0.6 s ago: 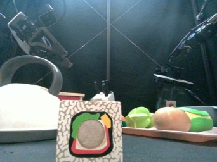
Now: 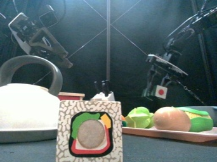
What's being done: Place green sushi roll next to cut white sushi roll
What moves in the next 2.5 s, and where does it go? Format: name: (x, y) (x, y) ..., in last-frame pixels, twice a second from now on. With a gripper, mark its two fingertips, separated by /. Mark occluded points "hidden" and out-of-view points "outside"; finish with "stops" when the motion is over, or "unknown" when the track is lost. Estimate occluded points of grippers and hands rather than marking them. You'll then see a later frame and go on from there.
green sushi roll: (155, 93) (141, 76) (151, 69) (150, 86) (152, 97) (160, 118)
right gripper: (148, 91)/(159, 93) (135, 72)/(145, 76) (141, 64)/(154, 71) (135, 85)/(153, 89) (138, 97)/(155, 98) (139, 102)/(159, 107)

